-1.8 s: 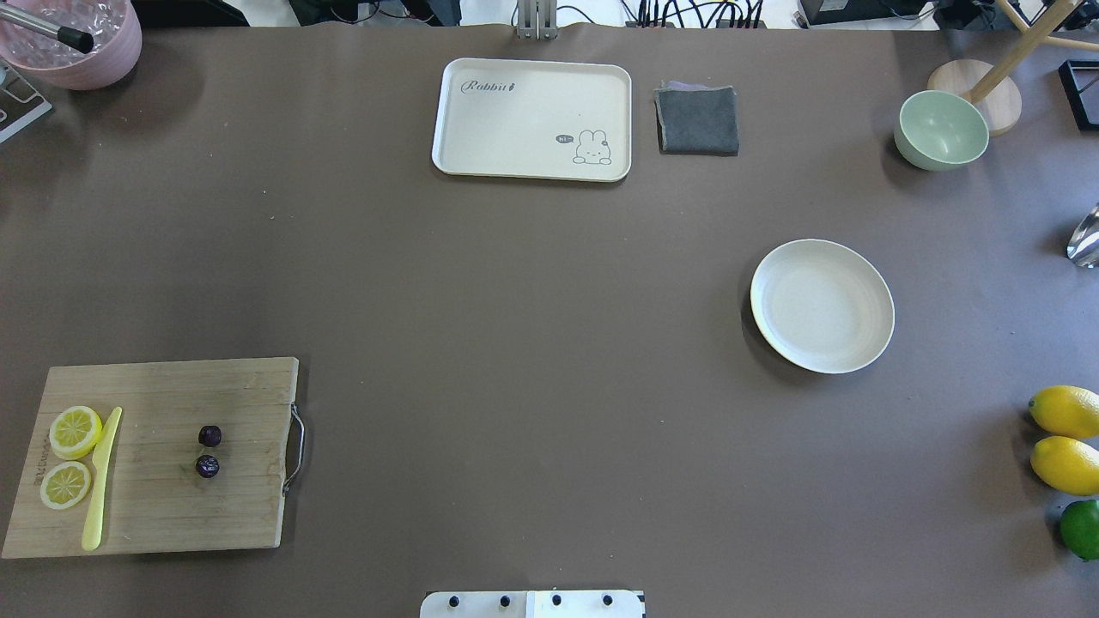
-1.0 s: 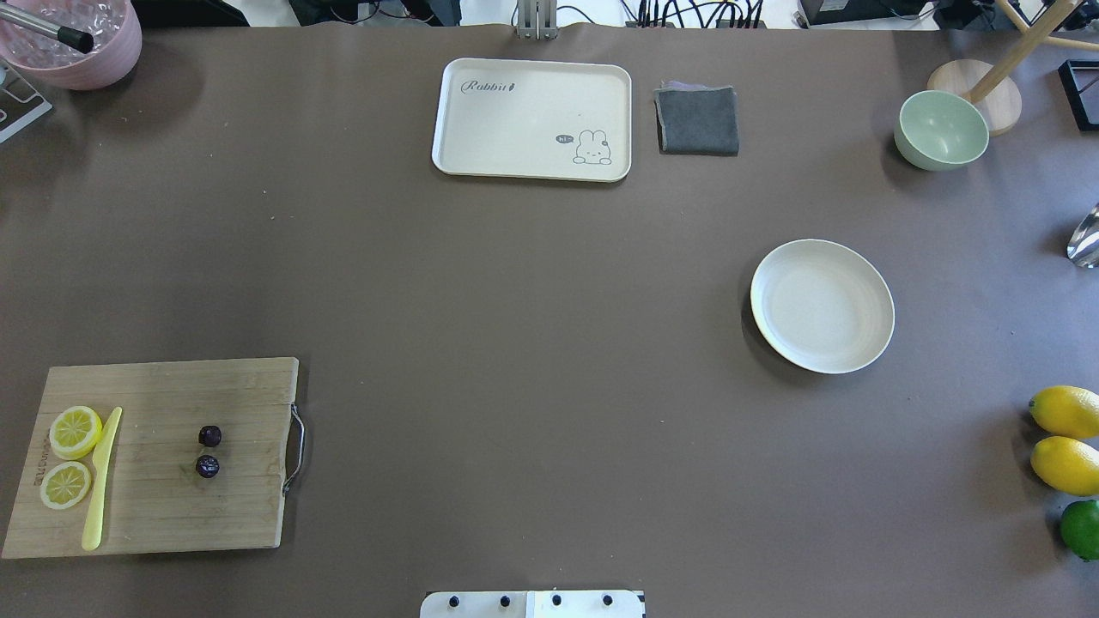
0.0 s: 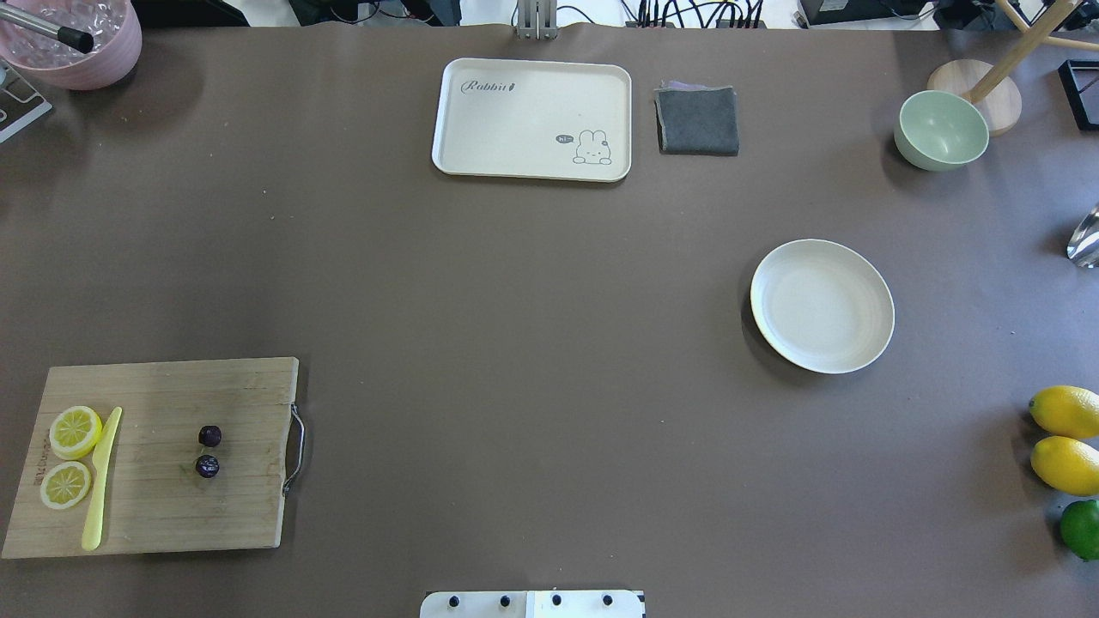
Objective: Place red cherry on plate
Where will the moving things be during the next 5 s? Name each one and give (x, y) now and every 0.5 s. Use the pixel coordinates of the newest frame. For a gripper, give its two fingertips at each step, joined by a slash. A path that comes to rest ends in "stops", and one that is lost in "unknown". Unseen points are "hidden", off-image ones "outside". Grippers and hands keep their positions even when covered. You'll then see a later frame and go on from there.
round cream plate: (822, 306) (822, 306) (822, 306) (822, 306) (822, 306) (822, 306) (822, 306) (778, 300) (729, 296) (621, 315) (562, 342)
robot's left gripper: outside outside outside outside outside (10, 382)/(68, 379) (47, 388)/(106, 384) (59, 393)/(118, 386) (113, 419)/(174, 408) (160, 439)/(213, 429) (187, 441)/(230, 434)
robot's right gripper: outside outside outside (1083, 310)/outside (954, 294)/(1008, 287) (883, 292)/(931, 287) (861, 303)/(902, 298) (866, 304)/(873, 303) (789, 291)/(793, 291) (681, 315)/(684, 315) (618, 346)/(621, 346)

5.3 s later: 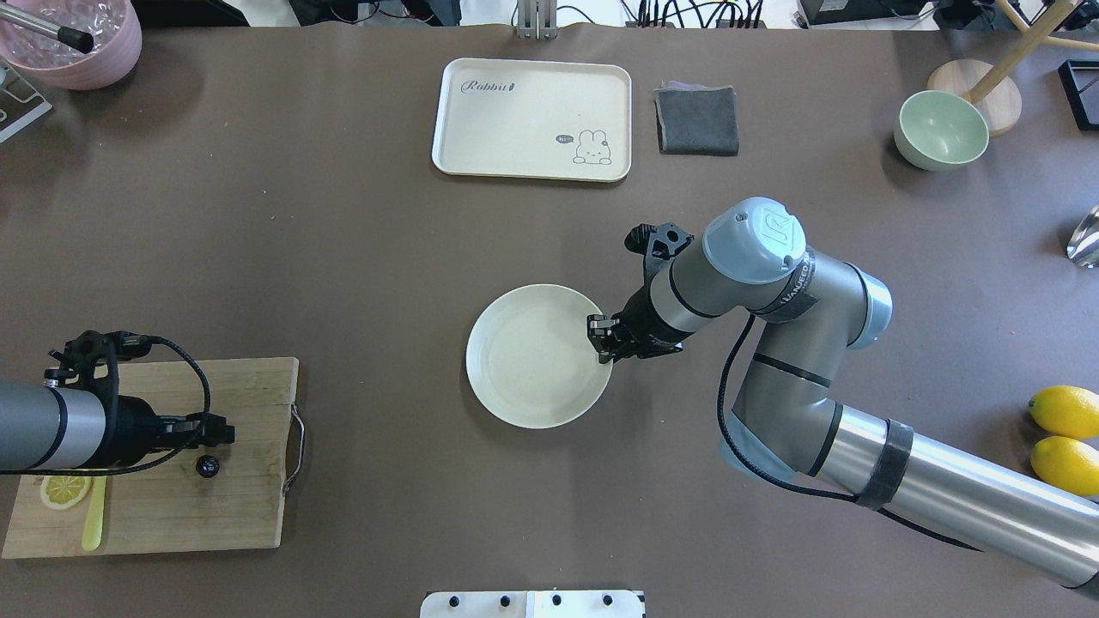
pair of dark red cherries: (208, 452) (208, 452) (211, 452) (223, 445) (346, 405) (464, 369) (513, 372) (525, 387) stops
robot's left gripper: (196, 439)/(231, 434) (200, 439)/(226, 435) (206, 438)/(220, 436) (224, 430)/(232, 429) (334, 391)/(342, 389) (457, 357)/(466, 354) (502, 360)/(510, 357) (510, 372)/(525, 368) (469, 349)/(522, 339) (281, 240)/(353, 253) outside
robot's right gripper: (603, 358)/(606, 358) (596, 364)/(599, 365) (588, 363)/(603, 365) (586, 340)/(642, 349) (694, 296)/(750, 306) (827, 278)/(882, 280) (896, 290)/(949, 288) (904, 295)/(958, 293) (931, 272)/(985, 272) (1040, 248)/(1097, 241) outside

